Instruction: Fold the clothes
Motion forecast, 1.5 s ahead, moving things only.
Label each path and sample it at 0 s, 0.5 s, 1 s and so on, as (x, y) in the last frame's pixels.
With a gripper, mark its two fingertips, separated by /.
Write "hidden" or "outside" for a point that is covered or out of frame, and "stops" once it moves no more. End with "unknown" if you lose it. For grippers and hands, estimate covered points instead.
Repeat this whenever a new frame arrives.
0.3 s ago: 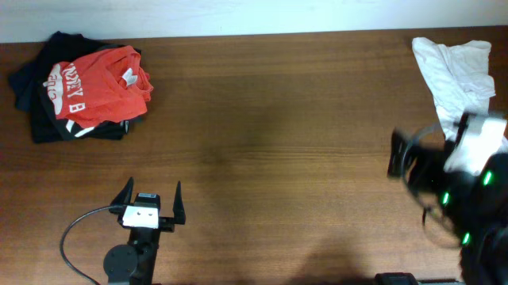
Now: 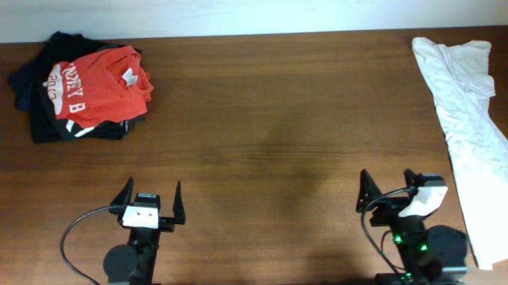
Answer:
robot's right gripper: (363, 171)/(403, 170) (358, 168)/(397, 164) (353, 174)/(393, 170) (353, 174)/(393, 170)

